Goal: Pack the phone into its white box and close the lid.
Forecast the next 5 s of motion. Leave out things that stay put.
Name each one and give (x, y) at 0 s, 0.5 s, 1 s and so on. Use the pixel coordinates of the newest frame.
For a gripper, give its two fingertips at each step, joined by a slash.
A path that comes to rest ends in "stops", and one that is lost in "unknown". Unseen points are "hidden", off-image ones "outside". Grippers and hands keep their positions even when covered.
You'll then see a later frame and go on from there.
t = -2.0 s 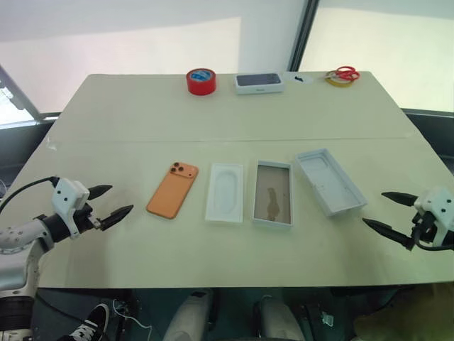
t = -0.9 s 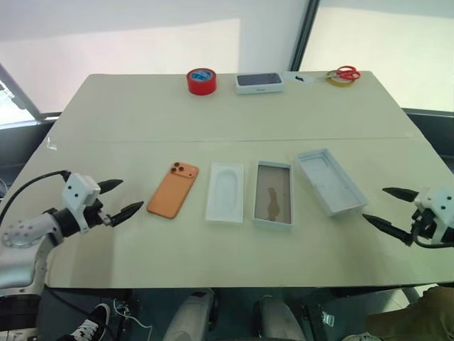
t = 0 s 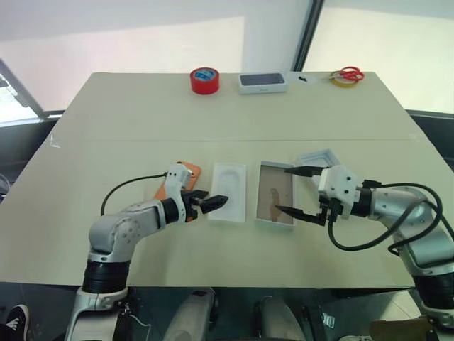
white insert tray: (226, 193) (230, 193) (229, 187) (232, 176) (237, 164) (248, 180) (255, 184) (256, 188) (254, 188) (252, 193) (250, 193)
white box base with brown interior: (273, 195) (273, 195) (273, 195) (264, 194) (253, 193) (255, 193) (255, 193) (255, 193) (255, 193) (251, 195) (250, 195)
left gripper: (209, 193)/(228, 198) (220, 193)/(225, 192) (216, 189)/(219, 187) (218, 180)/(221, 178) (222, 169)/(225, 167) (233, 183)/(236, 181) (241, 187)/(245, 184) (243, 177)/(247, 174) (179, 171)/(196, 183) (163, 172)/(178, 176) (154, 176)/(165, 173)
right gripper: (284, 170)/(275, 206) (284, 169)/(274, 204) (271, 203)/(270, 239) (258, 208)/(257, 231) (244, 211)/(244, 223) (294, 189)/(290, 210) (299, 183)/(294, 203) (292, 178)/(286, 198) (251, 183)/(252, 185) (238, 194)/(238, 196) (214, 177)/(214, 179)

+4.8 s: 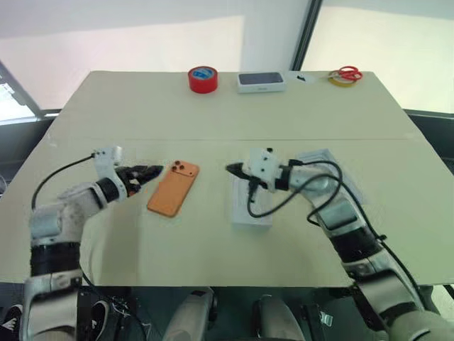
orange phone: (173, 190) (173, 190) (176, 189) (177, 188) (177, 186) (184, 174) (188, 170) (194, 163) (203, 159) (217, 165) (232, 175)
white insert tray: (250, 193) (250, 193) (250, 193) (250, 193) (250, 193) (250, 193) (250, 193) (242, 188) (236, 181) stops
white box base with brown interior: (250, 195) (250, 195) (250, 195) (250, 195) (250, 195) (250, 195) (250, 195) (242, 190) (236, 184) stops
left gripper: (152, 170)/(164, 167) (157, 185)/(167, 181) (169, 191)/(179, 188) (175, 194)/(184, 190) (176, 192)/(181, 188) (183, 181)/(188, 177) (188, 177)/(193, 174) (194, 171)/(198, 167) (202, 166)/(206, 162) (216, 171)/(220, 167) (221, 172)/(227, 168)
right gripper: (226, 167)/(226, 169) (196, 191)/(196, 194) (194, 192)/(194, 194) (193, 192)/(193, 195) (194, 187)/(193, 193) (234, 205)/(236, 225) (245, 216)/(247, 229) (241, 215)/(242, 221) (236, 193)/(235, 214) (257, 175)/(253, 203) (270, 169)/(263, 195)

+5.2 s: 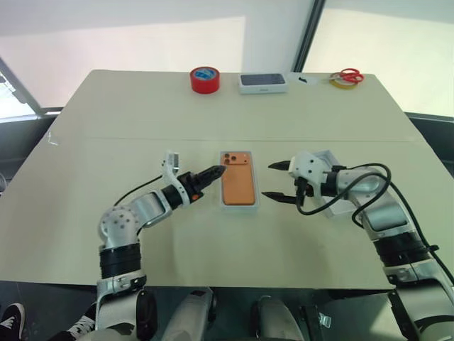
orange phone: (238, 178) (239, 178) (251, 181) (279, 190) stops
white insert tray: (238, 179) (239, 179) (251, 182) (280, 190) stops
white box base with brown interior: (239, 182) (240, 182) (251, 185) (280, 193) stops
white box lid with phone picture: (331, 182) (331, 182) (331, 182) (331, 182) (331, 182) (331, 182) (331, 182) (329, 179) (296, 154) (245, 153) (234, 188)
left gripper: (221, 171)/(226, 167) (200, 177)/(204, 175) (230, 189)/(232, 188) (256, 196)/(258, 195) (243, 188)/(248, 195) (219, 174)/(232, 196) (206, 180)/(219, 209) (202, 185)/(213, 212) (207, 188)/(211, 197) (213, 183)/(215, 185) (222, 184)/(223, 186)
right gripper: (268, 167)/(262, 193) (267, 171)/(265, 178) (269, 184)/(269, 186) (302, 197)/(301, 201) (311, 188)/(305, 202) (326, 166)/(310, 189) (324, 182)/(305, 196) (316, 187)/(312, 190) (286, 167)/(284, 168) (240, 166)/(238, 164) (231, 194)/(228, 193)

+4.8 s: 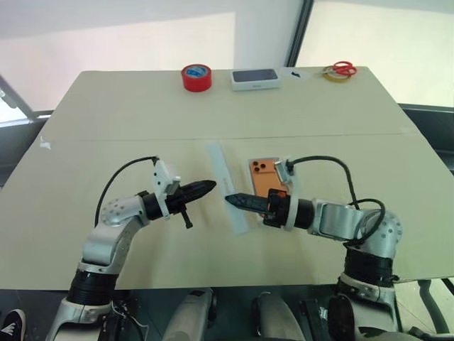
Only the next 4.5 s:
white box lid with phone picture: (228, 189) (241, 185) (263, 189) (270, 191) (273, 191) (276, 190) stops
left gripper: (215, 182)/(216, 184) (232, 187)/(234, 189) (259, 184)/(261, 186) (243, 194)/(244, 196) (242, 193)/(243, 195) (248, 188)/(250, 190) (255, 183)/(256, 185) (256, 181)/(258, 183) (258, 179)/(259, 181) (260, 178)/(261, 179)
right gripper: (228, 199)/(225, 198) (236, 186)/(233, 185) (274, 185)/(272, 184) (293, 173)/(290, 172) (294, 172)/(292, 171) (293, 174)/(292, 174) (292, 175)/(292, 178) (289, 176)/(289, 178) (286, 178)/(286, 180) (283, 179)/(283, 181)

